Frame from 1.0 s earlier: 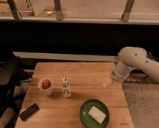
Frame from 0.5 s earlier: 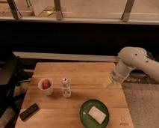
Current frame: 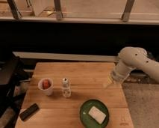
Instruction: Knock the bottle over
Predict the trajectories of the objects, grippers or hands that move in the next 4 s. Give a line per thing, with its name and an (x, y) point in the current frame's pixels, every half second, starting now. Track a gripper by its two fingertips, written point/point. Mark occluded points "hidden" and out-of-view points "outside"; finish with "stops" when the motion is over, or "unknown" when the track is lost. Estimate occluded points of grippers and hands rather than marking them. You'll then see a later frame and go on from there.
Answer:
clear plastic bottle: (66, 88) (66, 88) (66, 88) (66, 88) (66, 88) (66, 88) (66, 88) (63, 86) (59, 83)
robot's right gripper: (103, 89)/(116, 86) (104, 89)/(116, 86) (107, 88)/(112, 87) (103, 88)/(104, 88) (87, 87)/(88, 87) (85, 87)/(85, 87) (78, 88)/(78, 88) (70, 89)/(70, 89) (64, 81)/(65, 81)

